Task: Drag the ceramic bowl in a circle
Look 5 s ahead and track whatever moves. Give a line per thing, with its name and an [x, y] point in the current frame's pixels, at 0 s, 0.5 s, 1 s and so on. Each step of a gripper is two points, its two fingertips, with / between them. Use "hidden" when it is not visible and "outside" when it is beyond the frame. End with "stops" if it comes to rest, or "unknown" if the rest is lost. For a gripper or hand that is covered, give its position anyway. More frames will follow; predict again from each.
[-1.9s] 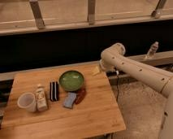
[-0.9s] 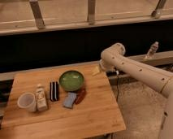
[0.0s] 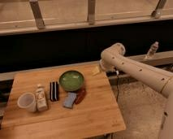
green ceramic bowl: [72, 81] [72, 81] [72, 81] [72, 81] [72, 81] [72, 81] [72, 81] [72, 81] [70, 82] [71, 79] [79, 75]
robot's right gripper: [93, 74]/[108, 69] [93, 74]/[108, 69] [89, 73]/[104, 68] [74, 73]/[88, 67] [74, 73]/[88, 67] [75, 76]/[89, 71] [74, 79]/[88, 75] [76, 80]/[84, 78] [79, 78]/[80, 78] [80, 75]/[81, 74] [89, 71]/[90, 71]

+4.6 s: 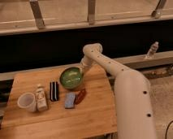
green ceramic bowl: [71, 78] [81, 74] [88, 77] [86, 78] [79, 78] [72, 79] [74, 75] [86, 75] [95, 83] [91, 89] [76, 88]
blue sponge: [70, 101] [70, 101] [70, 101] [69, 102] [67, 103] [65, 105] [65, 106] stops
red snack packet: [81, 96] [81, 96] [81, 96] [80, 99] [78, 103] [77, 107] [76, 108] [76, 108] [76, 108] [76, 108] [76, 110]
robot's right gripper: [81, 74]/[82, 73] [91, 72]/[92, 72] [99, 77]/[100, 77] [97, 84]/[97, 83] [89, 83]/[90, 83] [78, 76]/[79, 76] [82, 68]/[83, 68] [96, 73]/[96, 72] [105, 80]/[106, 80] [101, 84]/[102, 84] [85, 82]/[86, 81]

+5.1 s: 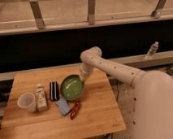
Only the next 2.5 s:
green ceramic bowl: [72, 88] [67, 79] [73, 76] [81, 79] [84, 81] [84, 81]
black and white striped eraser: [54, 91] [51, 91] stops
robot's right gripper: [82, 81]/[83, 80] [74, 72]/[75, 72] [78, 70]/[85, 67] [84, 76]/[97, 72] [79, 77]/[92, 72] [81, 69]/[96, 64]

